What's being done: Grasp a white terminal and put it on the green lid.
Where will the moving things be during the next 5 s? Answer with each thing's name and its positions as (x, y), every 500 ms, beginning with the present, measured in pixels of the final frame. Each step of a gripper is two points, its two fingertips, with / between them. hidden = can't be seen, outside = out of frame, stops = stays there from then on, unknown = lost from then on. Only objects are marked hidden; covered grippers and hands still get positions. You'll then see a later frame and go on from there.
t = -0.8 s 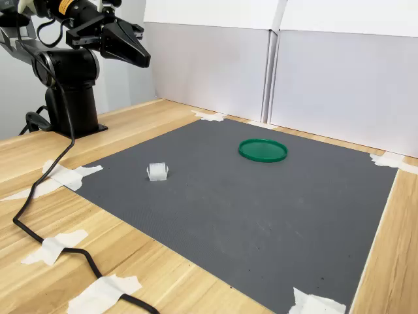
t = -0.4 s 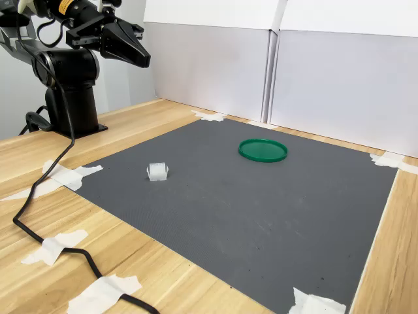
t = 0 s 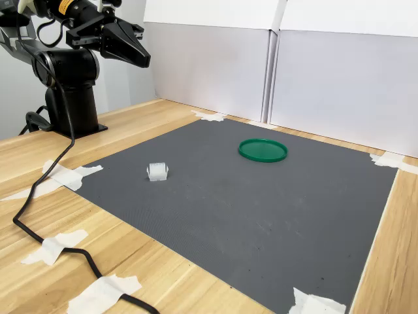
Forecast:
white terminal: (157, 171) (157, 171) (157, 171) (157, 171) (157, 171) (157, 171) (157, 171) (157, 171) (157, 171) (157, 171) (161, 145)
gripper: (147, 65)/(147, 65) (157, 49)/(157, 49) (146, 72)/(146, 72) (144, 86)/(131, 94) (137, 80)/(122, 91) (140, 106)/(134, 122) (142, 131)/(140, 148) (149, 149)/(153, 168) (151, 167)/(154, 187) (151, 176)/(152, 181) (155, 152)/(156, 154)

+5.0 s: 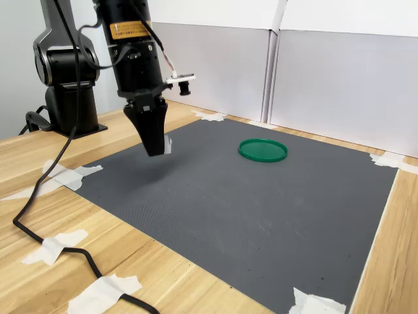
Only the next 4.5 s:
white terminal: (161, 145) (208, 73) hidden hidden (265, 138) (265, 142) stops
gripper: (155, 152)/(156, 154) (205, 83)/(207, 84) (234, 103)/(237, 104) (262, 126)/(265, 128) (256, 136)/(264, 140) (259, 119)/(277, 128) (284, 46)/(287, 46) (220, 19)/(220, 19) (152, 35)/(152, 35) (137, 82)/(137, 82)

